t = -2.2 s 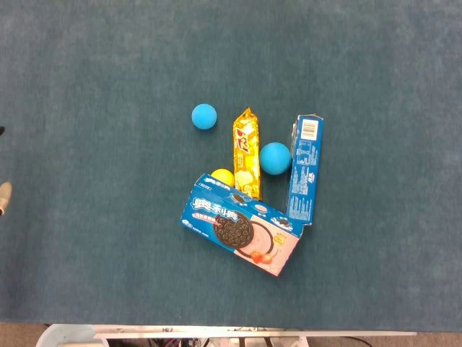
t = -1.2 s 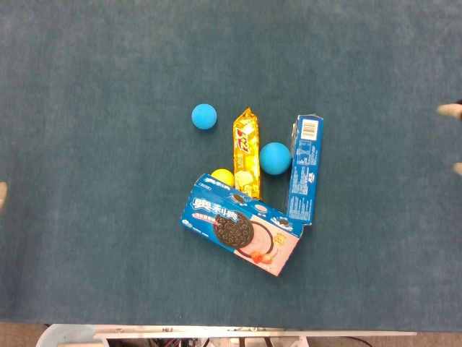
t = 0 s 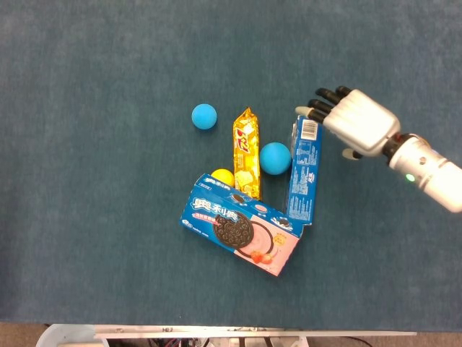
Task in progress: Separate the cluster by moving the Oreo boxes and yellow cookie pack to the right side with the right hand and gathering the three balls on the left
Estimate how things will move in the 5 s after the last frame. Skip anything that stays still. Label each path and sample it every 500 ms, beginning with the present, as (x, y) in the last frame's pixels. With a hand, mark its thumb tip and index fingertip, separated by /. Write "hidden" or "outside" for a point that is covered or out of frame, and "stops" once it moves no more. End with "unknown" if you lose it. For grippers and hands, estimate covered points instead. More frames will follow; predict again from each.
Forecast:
blue Oreo box with barcode: (304, 170) (304, 170) (309, 174) (323, 174) (346, 152) (356, 137) stops
right robot hand: (344, 153)/(297, 110) (330, 153)/(283, 112) (336, 154)/(299, 121) (353, 152)/(326, 124) (382, 134)/(362, 106) (392, 118)/(362, 64) (343, 146)/(294, 94) (317, 178)/(263, 151) (303, 204)/(249, 189) (305, 222)/(251, 214) (303, 230)/(251, 227)

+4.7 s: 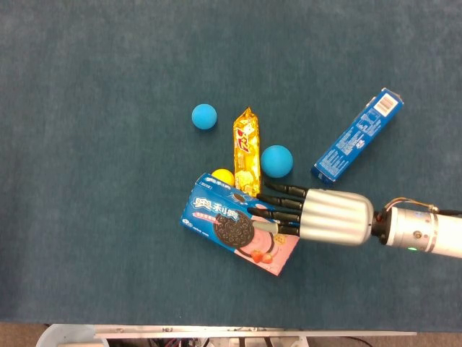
blue and pink Oreo box: (242, 224) (242, 224) (242, 224) (236, 223) (218, 217) (202, 203) (203, 194) (207, 180) (240, 142) (297, 105) (317, 89)
right robot hand: (307, 228)/(254, 224) (301, 231)/(250, 229) (294, 234)/(244, 235) (282, 237)/(240, 239) (266, 233)/(236, 236) (250, 216)/(224, 217) (245, 197)/(218, 192) (248, 174)/(219, 162) (287, 139)/(261, 122) (342, 105)/(318, 86) (361, 89)/(337, 68)

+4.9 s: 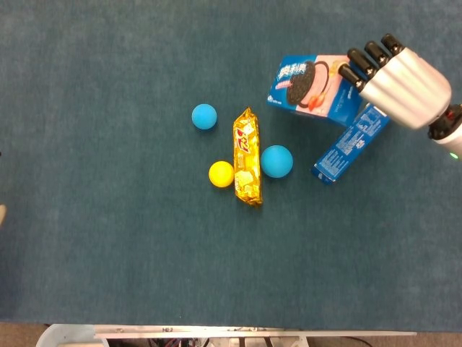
blue and pink Oreo box: (319, 90) (311, 85) (308, 84) (331, 98) (336, 103) stops
right robot hand: (363, 90)/(339, 69) (351, 85)/(329, 64) (350, 82)/(323, 56) (383, 85)/(339, 38) (391, 93)/(347, 40) (357, 155)/(312, 118) (334, 198)/(284, 168) (327, 187)/(281, 154) (316, 179)/(275, 146) (302, 174)/(267, 147) (293, 173)/(263, 147)

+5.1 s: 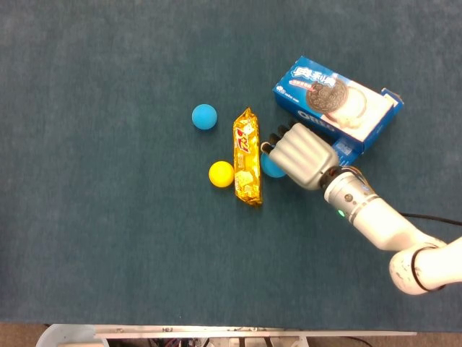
large blue ball: (276, 161) (277, 163) (279, 165) (276, 164) (262, 156) (236, 151) (220, 149) (185, 152) (126, 164) (65, 191) (30, 217)
right robot hand: (292, 173)/(263, 147) (287, 173)/(261, 150) (288, 175)/(263, 152) (285, 175)/(260, 151) (274, 167)/(248, 142) (249, 162)/(219, 136) (232, 160)/(200, 134) (230, 154)/(195, 124) (253, 134)/(215, 94) (316, 98)/(284, 46) (371, 81)/(345, 18)

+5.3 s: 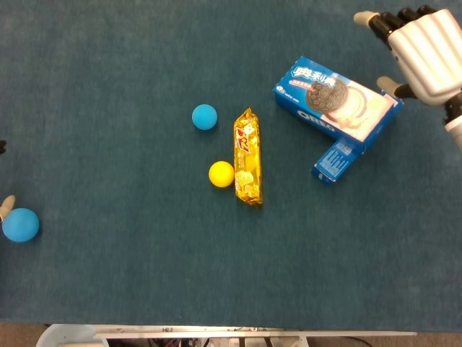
large blue ball: (20, 225) (24, 223) (24, 223) (24, 223) (24, 223) (24, 223) (24, 223) (27, 221) (49, 201) (87, 171) (98, 155)
left robot hand: (12, 197)/(4, 150) (14, 204)/(9, 152) (7, 214)/(15, 157) (8, 234)/(23, 174) (14, 254)/(28, 189) (24, 247)/(37, 192) (27, 244)/(37, 199) (35, 240)/(40, 204) (56, 221)/(63, 188) (92, 191)/(101, 157) (101, 175)/(111, 138)
right robot hand: (380, 81)/(356, 18) (384, 82)/(360, 20) (394, 87)/(370, 26) (401, 94)/(378, 33) (404, 96)/(382, 35) (411, 95)/(390, 33) (416, 94)/(397, 31) (421, 91)/(404, 28) (426, 92)/(409, 27) (440, 105)/(423, 40) (452, 112)/(437, 46)

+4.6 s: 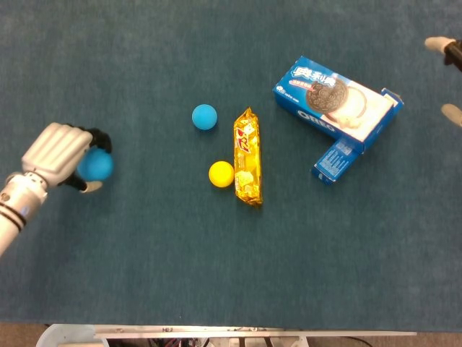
large blue ball: (95, 165) (99, 153) (102, 144) stops
yellow ball: (222, 174) (222, 174) (222, 174) (222, 174) (222, 174) (222, 174) (222, 174) (222, 175) (219, 176) (202, 169) (164, 157)
left robot hand: (100, 184)/(109, 150) (101, 173)/(112, 134) (101, 164)/(114, 121) (112, 166)/(126, 119) (142, 185)/(161, 141) (172, 193)/(195, 154) (195, 190)/(218, 152) (208, 190)/(228, 155) (212, 191)/(228, 160) (197, 182)/(209, 153) (161, 170)/(170, 142)
right robot hand: (444, 108)/(427, 43) (454, 113)/(440, 47) (461, 116)/(450, 49) (457, 115)/(442, 49) (457, 115)/(442, 50) (460, 115)/(449, 49) outside outside outside outside outside

